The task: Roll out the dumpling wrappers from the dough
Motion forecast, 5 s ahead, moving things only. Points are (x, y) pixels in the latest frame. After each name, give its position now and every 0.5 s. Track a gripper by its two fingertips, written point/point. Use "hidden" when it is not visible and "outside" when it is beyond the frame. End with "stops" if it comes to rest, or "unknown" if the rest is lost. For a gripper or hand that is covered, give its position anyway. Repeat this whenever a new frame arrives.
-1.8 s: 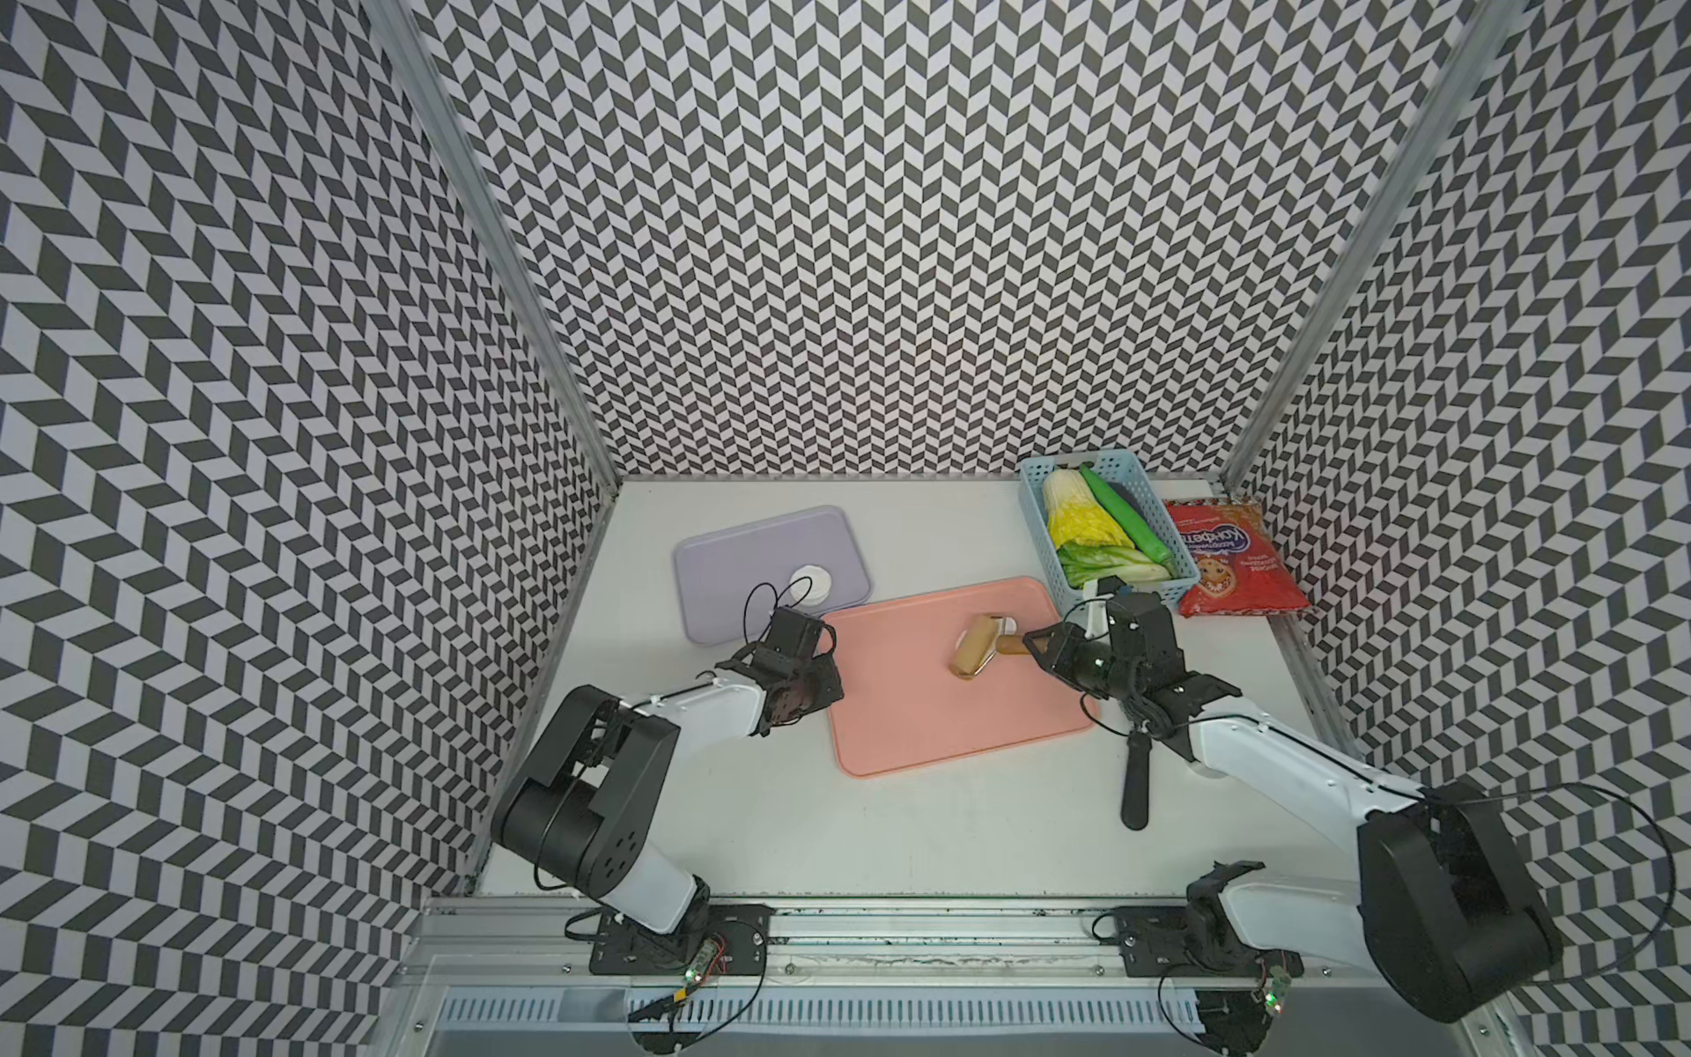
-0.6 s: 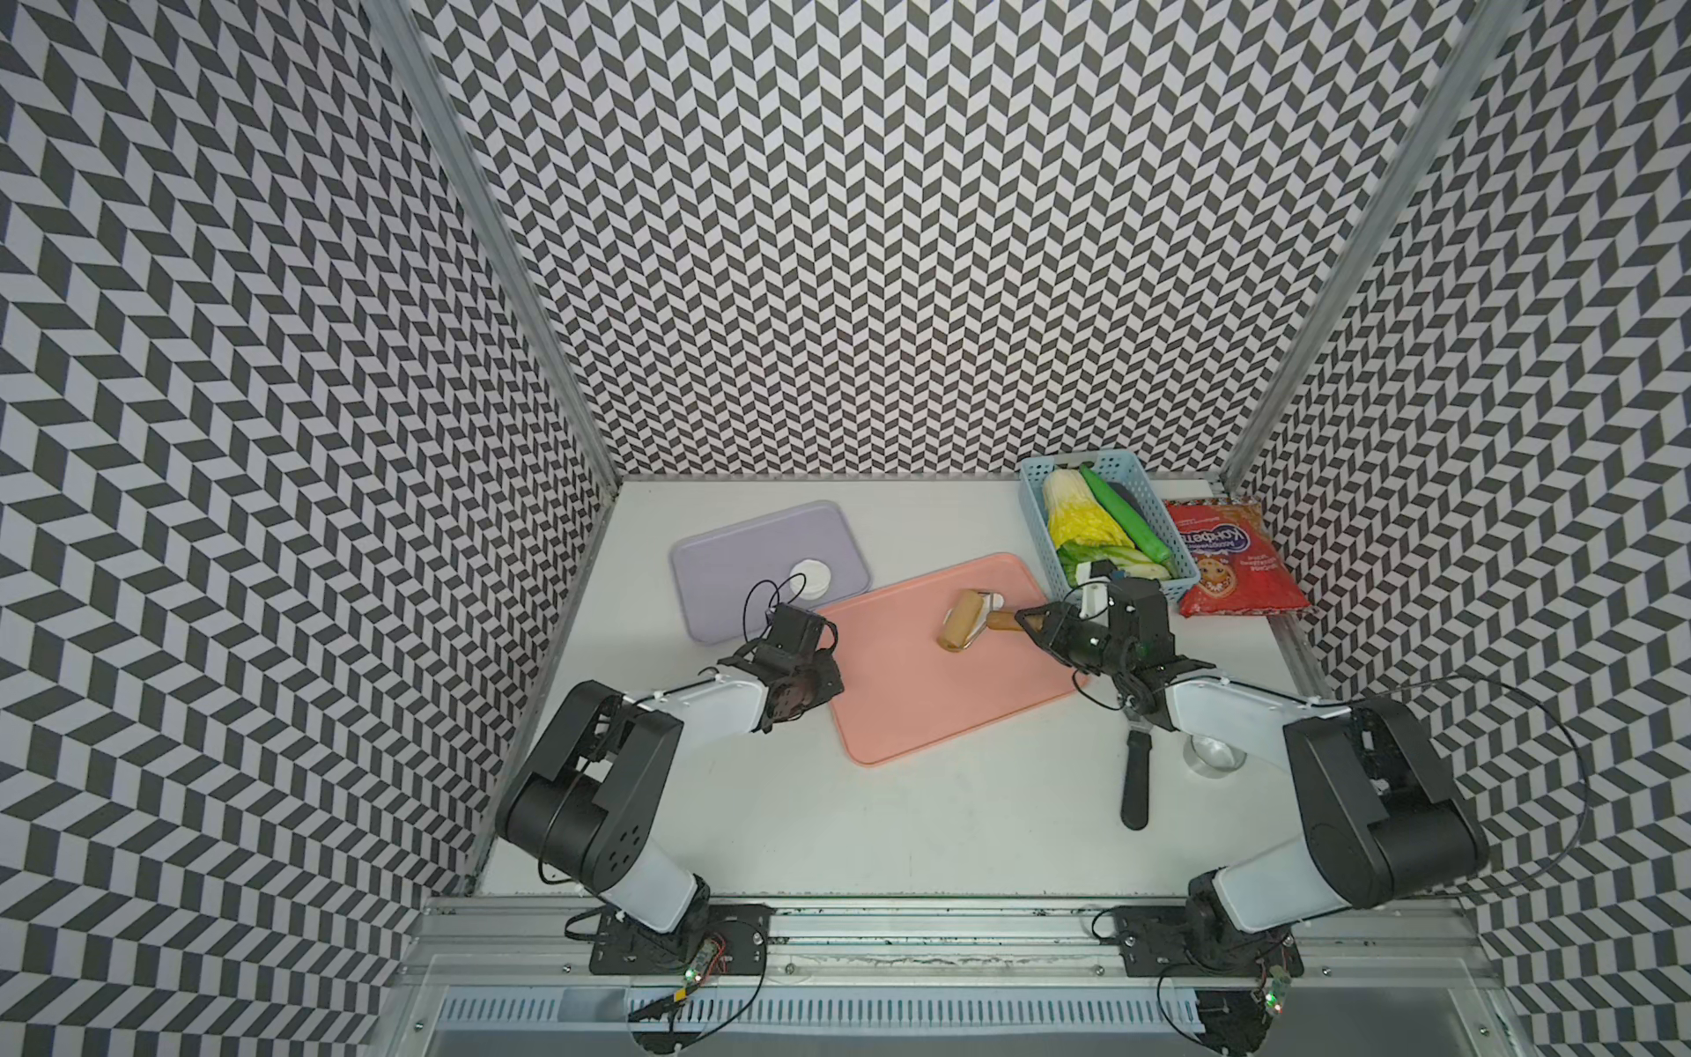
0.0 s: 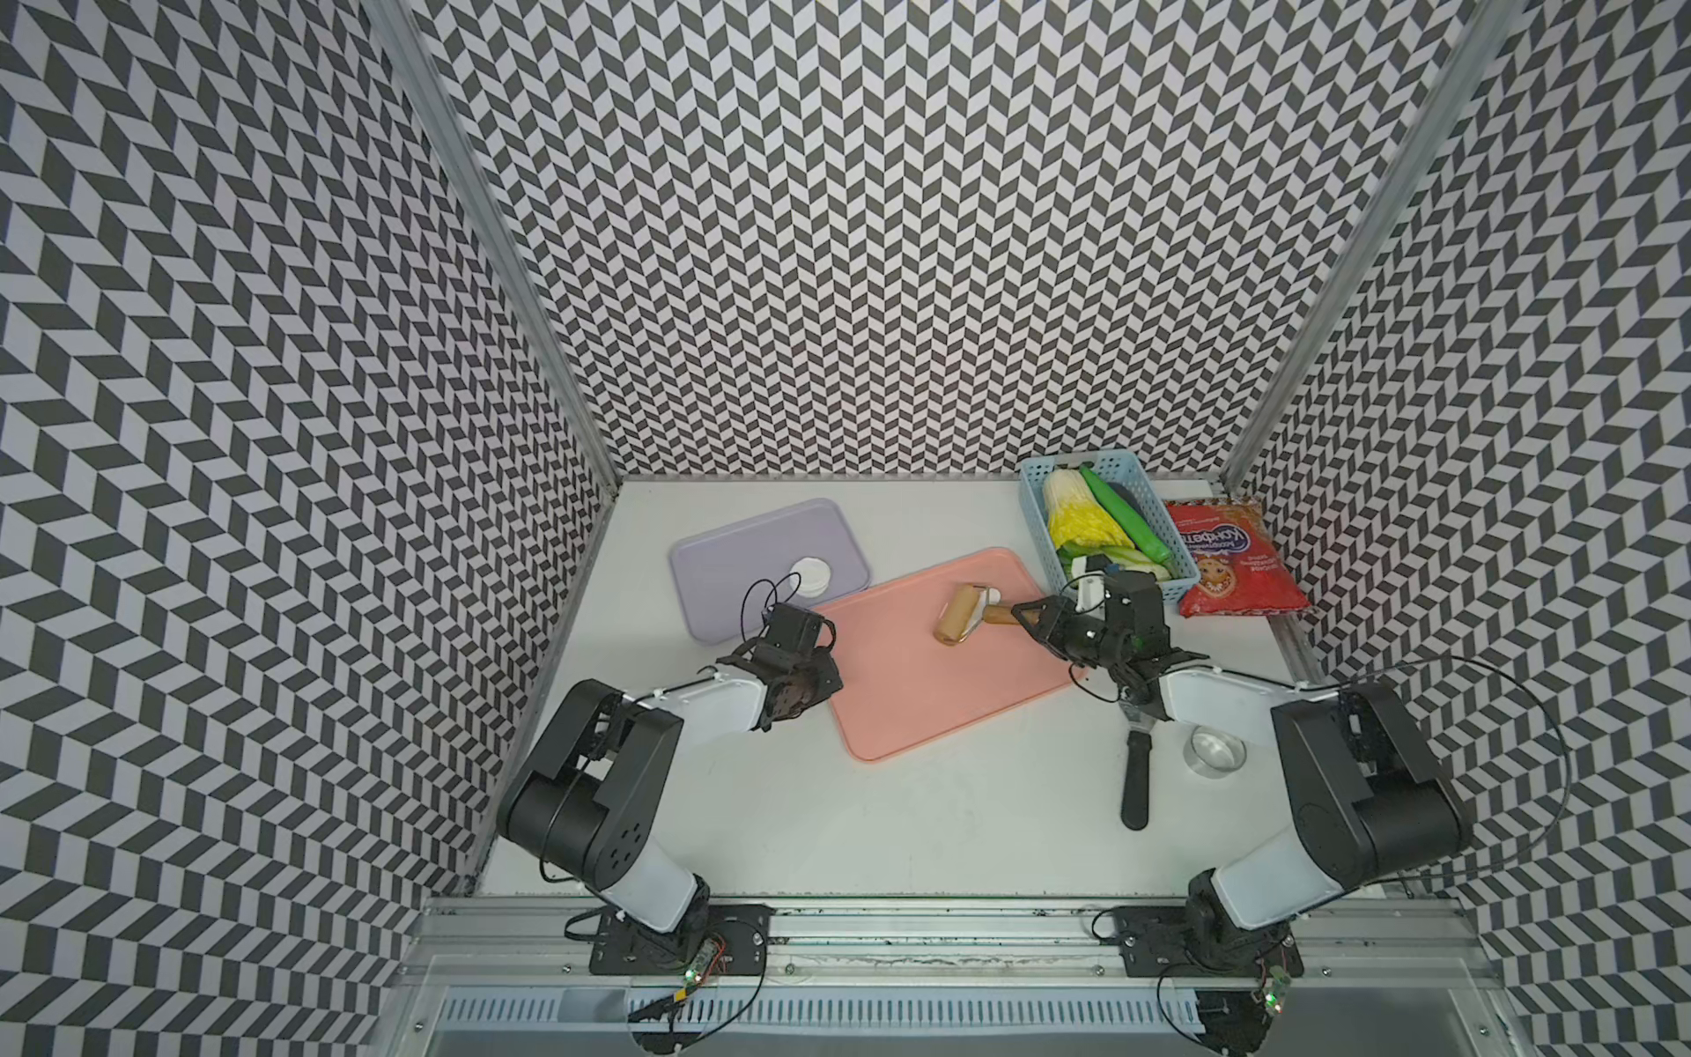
wooden dough roller: (970, 613) (991, 621) (1004, 624) (993, 635) (972, 633) (963, 626) (971, 626) (993, 633) (1016, 629) (1002, 625) (981, 622)
robot's right gripper: (1018, 613)/(1028, 621) (1039, 622)/(1049, 630) (1040, 611)/(1052, 618) (1026, 607)/(1038, 613) (1015, 625)/(1026, 631) (1005, 620)/(1016, 626) (1013, 619)/(1023, 626) (1043, 630)/(1053, 637) (1054, 620)/(1066, 627) (1035, 600)/(1047, 607) (1021, 613)/(1032, 620)

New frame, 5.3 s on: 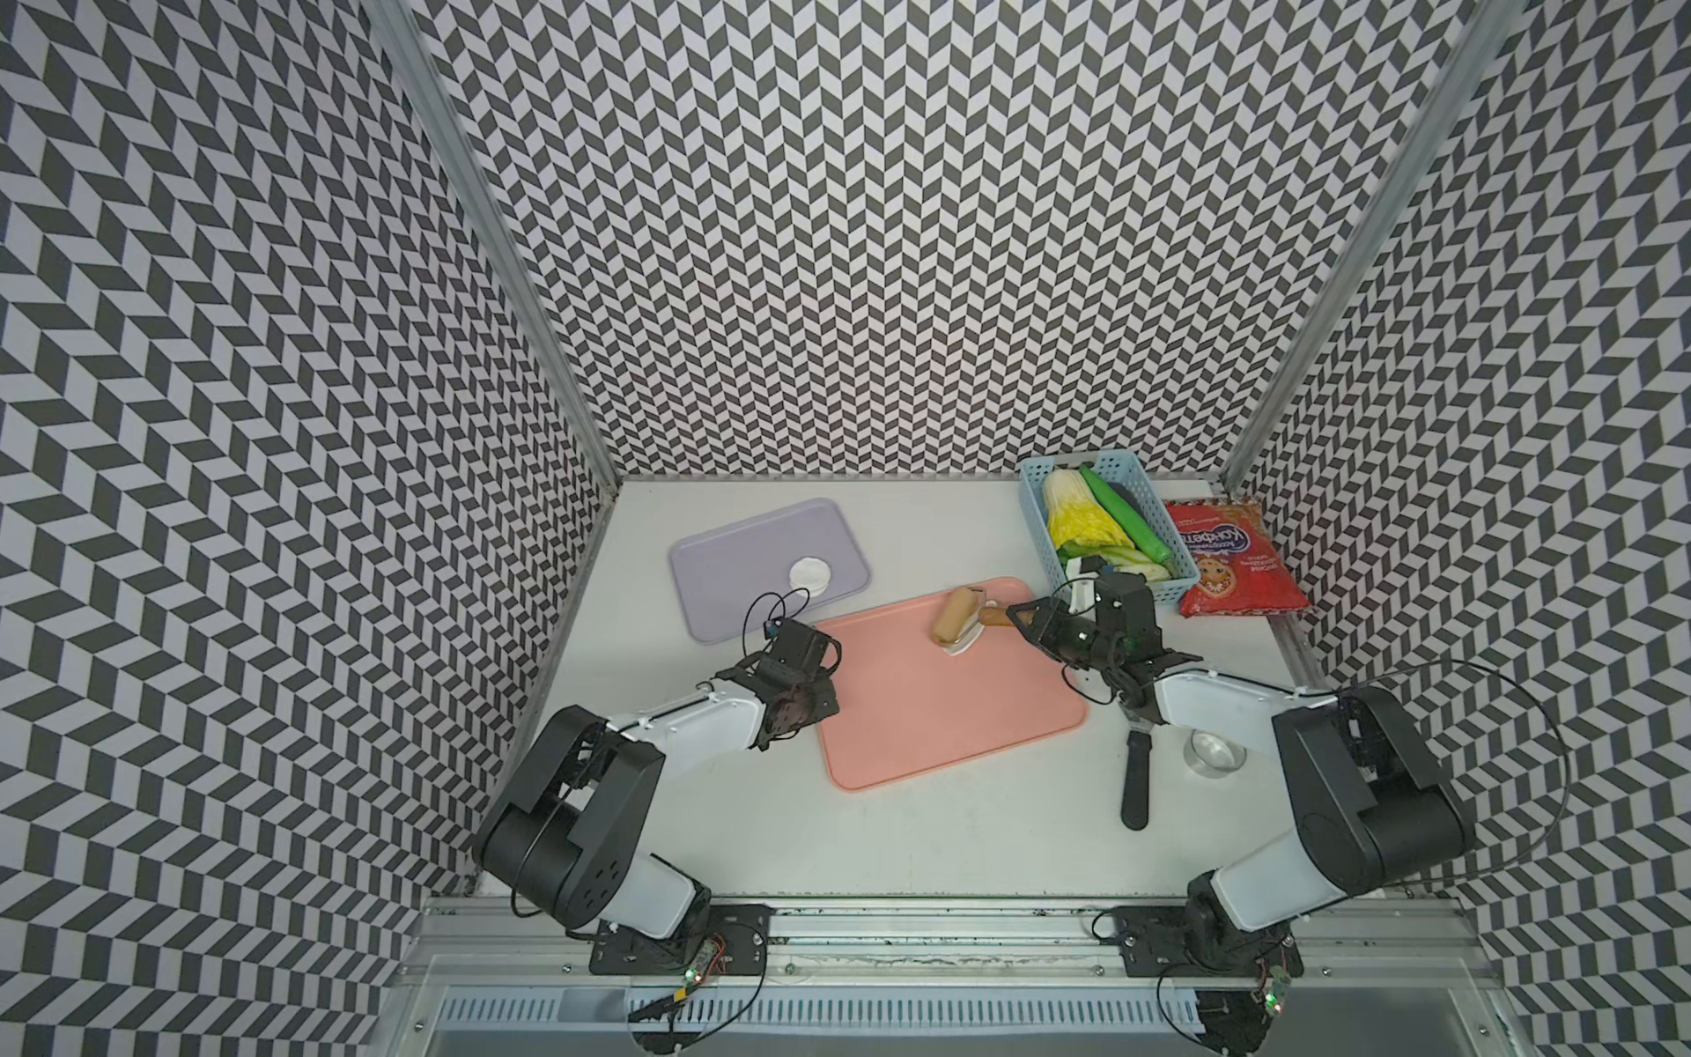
wooden dough roller: (967, 616) (1007, 629) (993, 610) (978, 600) (996, 608) (1012, 615) (1018, 620) (987, 625) (977, 626) (986, 625) (991, 621)
robot's right gripper: (1013, 615)/(1024, 622) (1054, 624)/(1065, 633) (1035, 609)/(1046, 618) (1022, 597)/(1033, 605) (1023, 597)/(1034, 605) (1056, 612)/(1067, 621) (1056, 608)/(1069, 615) (1018, 601)/(1029, 607) (1004, 610)/(1015, 616) (1032, 617)/(1043, 624) (1036, 617)/(1047, 624)

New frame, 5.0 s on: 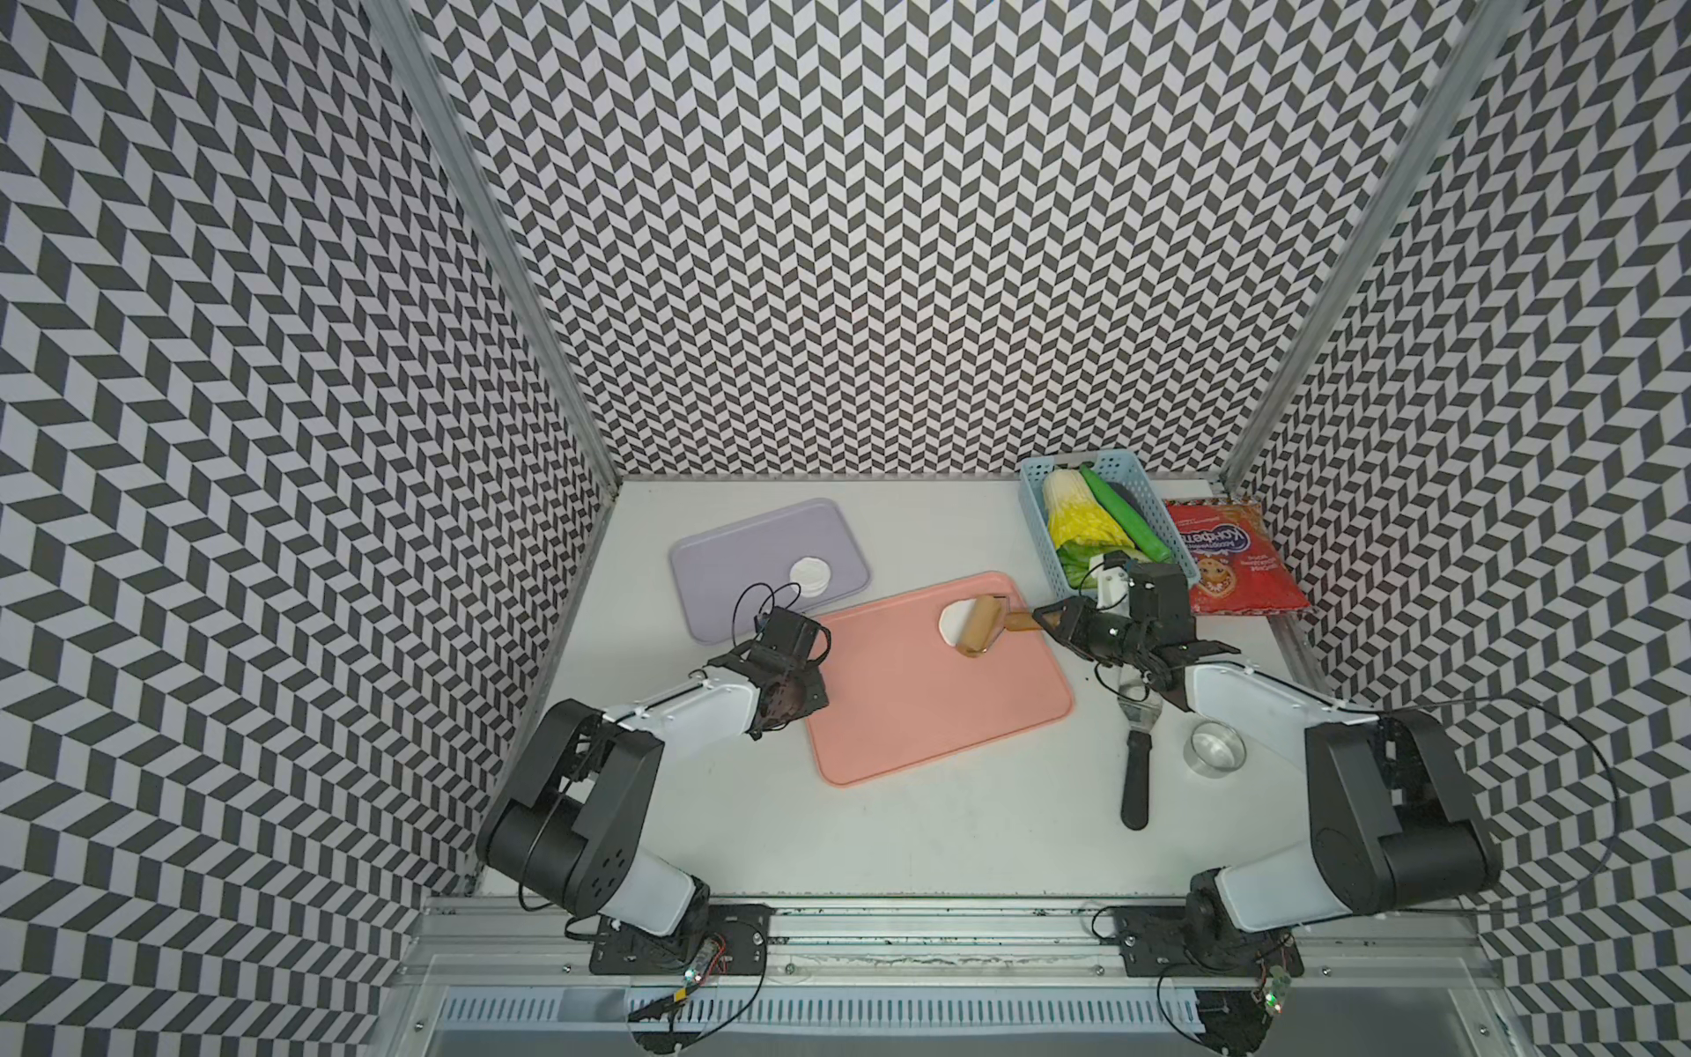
wooden dough roller: (993, 624) (973, 610) (983, 613) (1006, 617) (1001, 612) (975, 627) (995, 627) (1007, 625) (1007, 624) (1005, 579) (996, 582)
robot's right gripper: (1038, 618)/(1049, 625) (1014, 605)/(1024, 612) (1031, 611)/(1041, 619) (1054, 611)/(1064, 619) (1049, 605)/(1059, 612) (1017, 615)/(1027, 622) (1015, 613)/(1025, 620) (1037, 604)/(1047, 612) (1038, 612)/(1048, 619) (1046, 571)/(1056, 580) (1031, 582)/(1041, 592)

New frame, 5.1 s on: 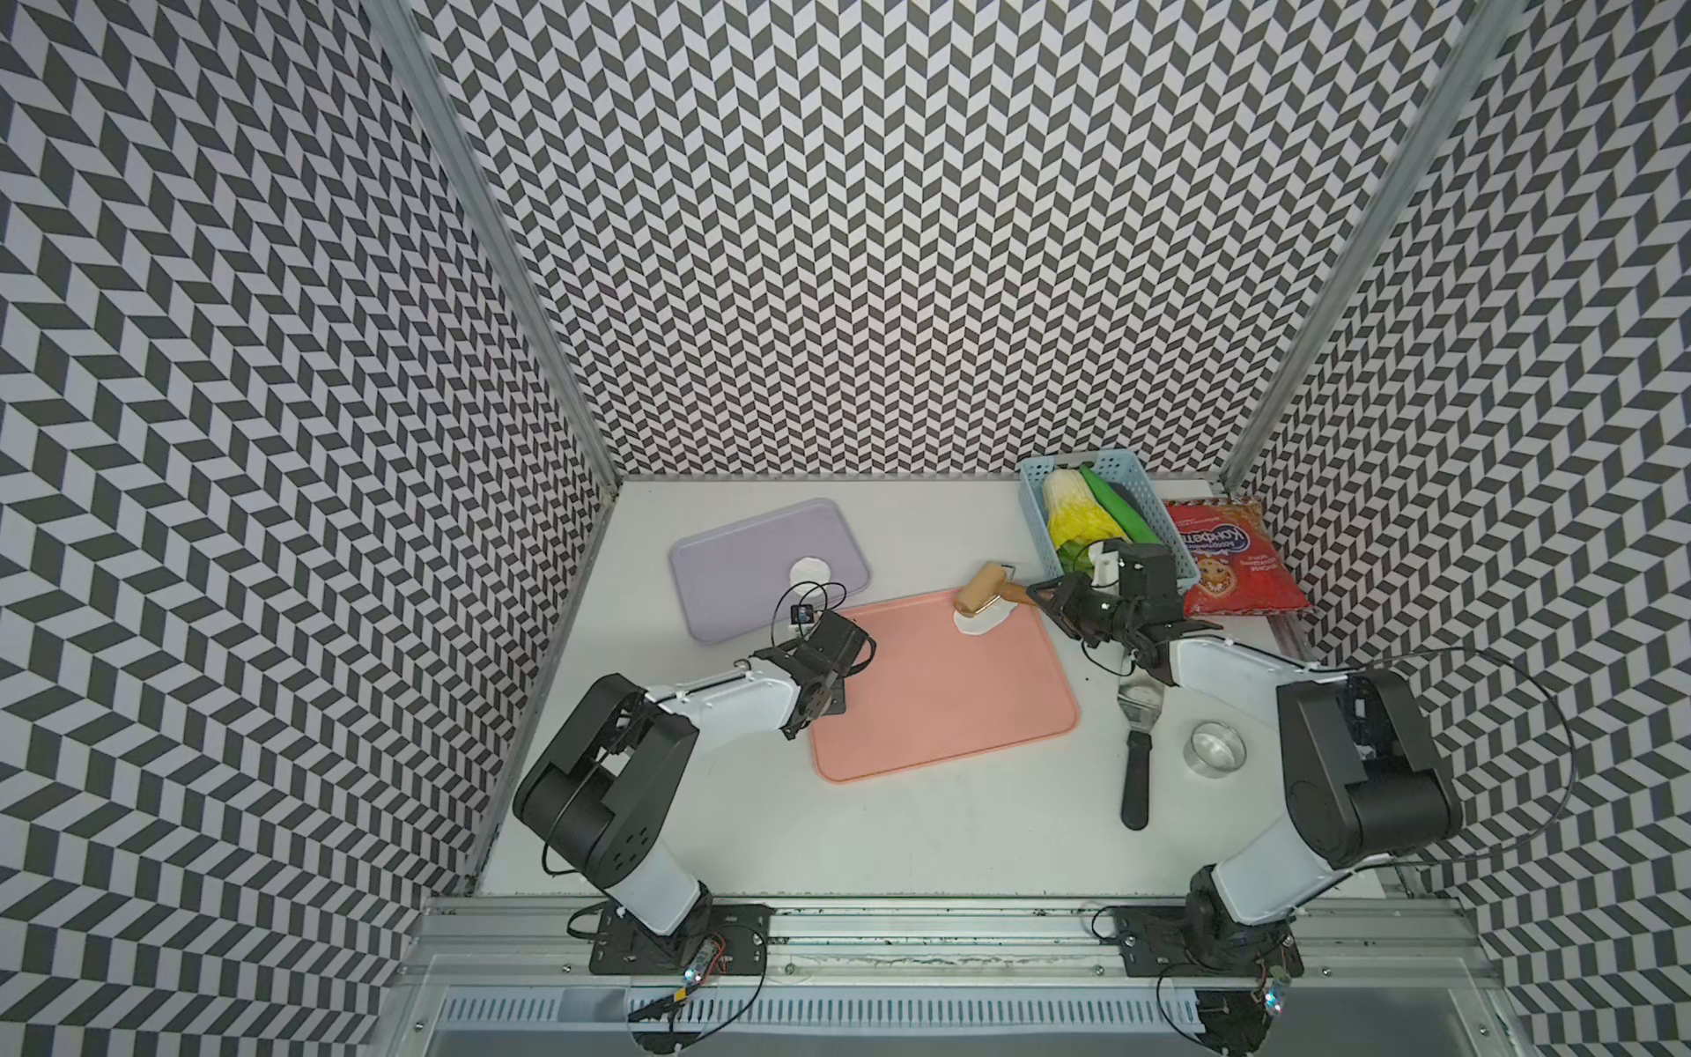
wooden dough roller: (993, 589) (1007, 608) (1004, 632) (991, 618) (984, 609) (988, 620) (997, 632) (1005, 643) stops
white dough piece: (983, 613) (983, 619) (977, 631) (974, 638) (983, 641) (989, 647) (990, 654) stops
robot's right gripper: (1029, 591)/(1038, 601) (1040, 620)/(1048, 631) (1033, 640)/(1038, 652) (1023, 662)/(1029, 676) (1018, 583)/(1027, 591) (1025, 621)/(1036, 628) (1032, 633)/(1040, 642) (1042, 640)/(1052, 648) (1044, 649)/(1053, 658) (1040, 654)/(1048, 661) (1051, 639)/(1061, 646)

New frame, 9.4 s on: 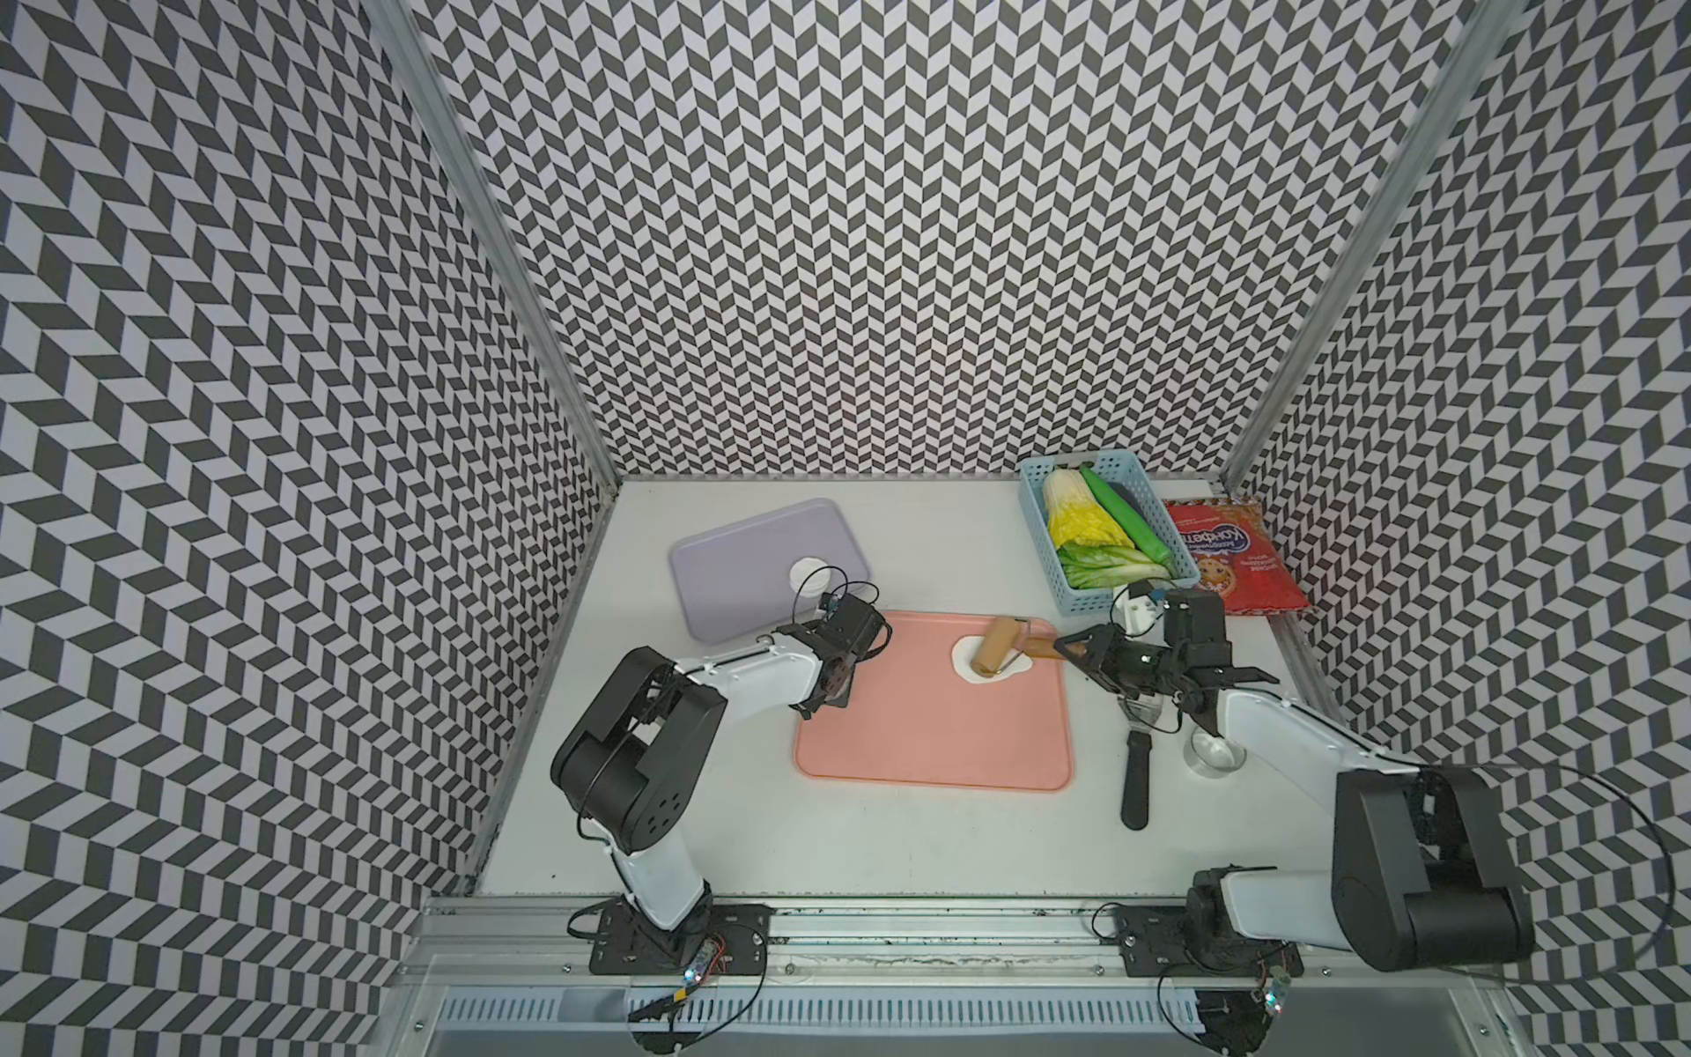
wooden dough roller: (1009, 647) (1018, 649) (1026, 650) (1028, 645) (977, 659) (955, 635) (964, 632) (988, 640) (1010, 647) (983, 634) (972, 632)
white dough piece: (991, 658) (991, 658) (993, 658) (993, 658) (971, 637) stops
robot's right gripper: (1060, 651)/(1070, 660) (1072, 652)/(1083, 661) (1073, 653)/(1085, 662) (1077, 636)/(1091, 645) (1008, 644)/(1020, 651) (988, 596)/(1000, 602) (1006, 632)/(1017, 640) (1037, 642)/(1047, 650) (1060, 649)/(1070, 657) (1006, 596)/(1018, 604) (1016, 632)/(1026, 641)

